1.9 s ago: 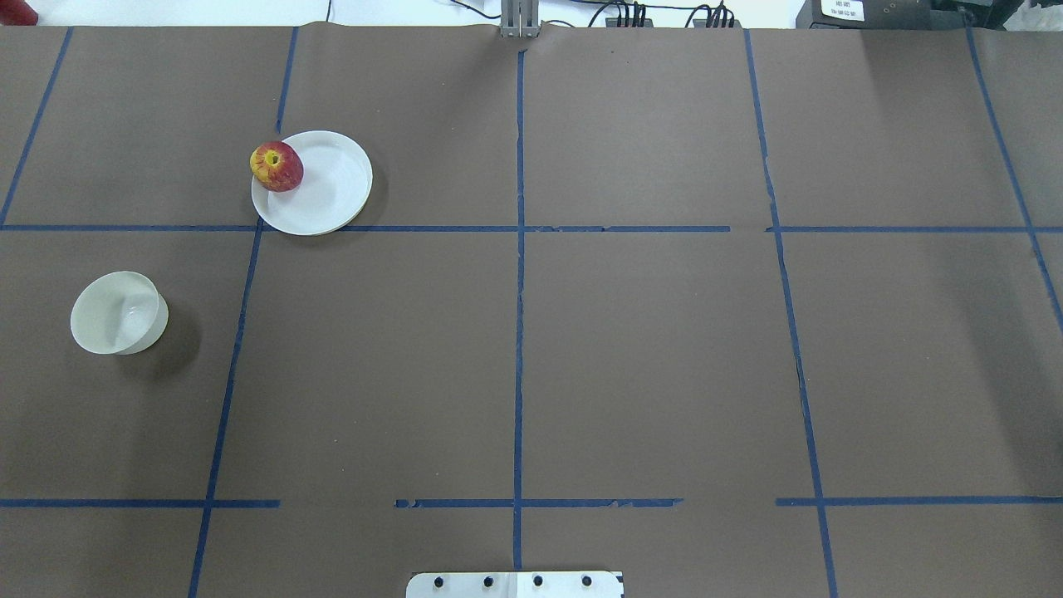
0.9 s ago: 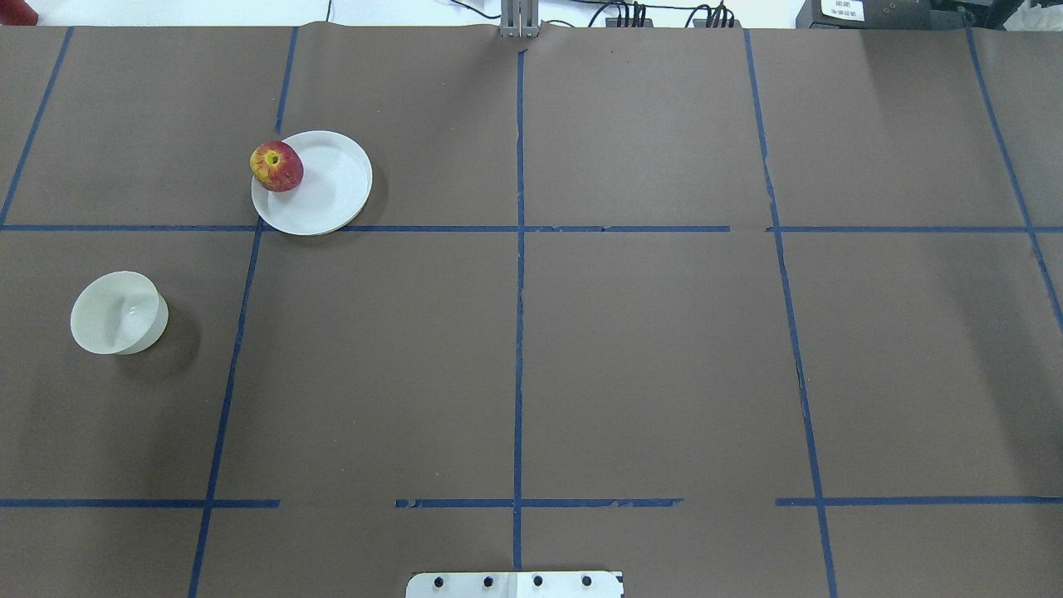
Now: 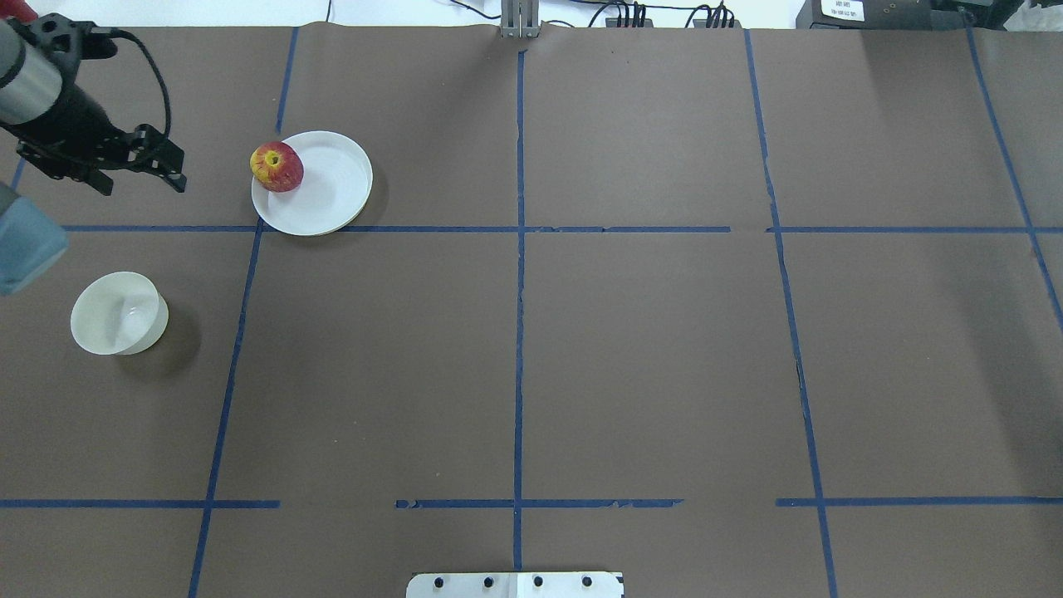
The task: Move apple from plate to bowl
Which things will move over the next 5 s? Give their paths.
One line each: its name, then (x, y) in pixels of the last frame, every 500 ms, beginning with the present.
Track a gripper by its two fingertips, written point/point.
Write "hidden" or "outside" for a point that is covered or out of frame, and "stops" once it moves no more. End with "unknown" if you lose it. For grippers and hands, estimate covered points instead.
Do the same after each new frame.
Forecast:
red and yellow apple: (277, 166) (277, 166) (277, 166) (277, 166) (277, 166) (277, 166) (277, 166) (277, 166) (259, 143) (200, 161) (100, 245)
robot's left gripper: (111, 189)/(179, 187) (200, 174)/(265, 169) (232, 158)/(290, 153) (245, 168)/(300, 165) (252, 178)/(307, 176) (253, 178)/(307, 175) (253, 174)/(306, 172) (259, 174)/(303, 172) (245, 146)/(288, 143) (181, 167)/(230, 164) (65, 255)/(115, 252)

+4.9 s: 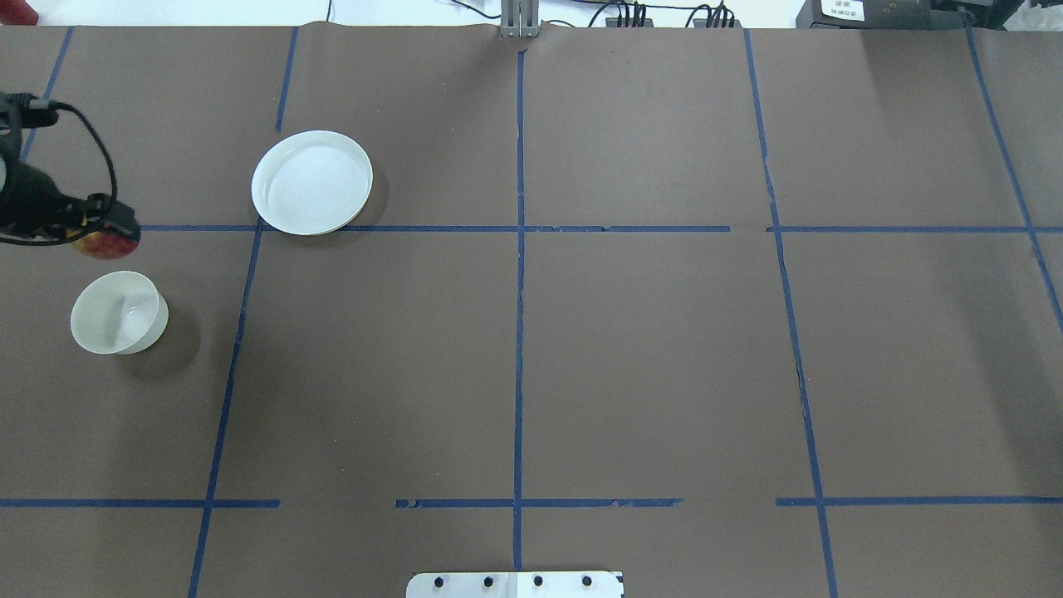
red and yellow apple: (103, 234) (91, 277) (94, 305) (122, 306) (138, 307) stops
robot's left gripper: (91, 234)/(141, 231) (54, 298)/(104, 293) (79, 315)/(127, 311) (82, 312)/(141, 308) (83, 306)/(143, 307) (5, 239)/(66, 253) outside outside outside outside outside

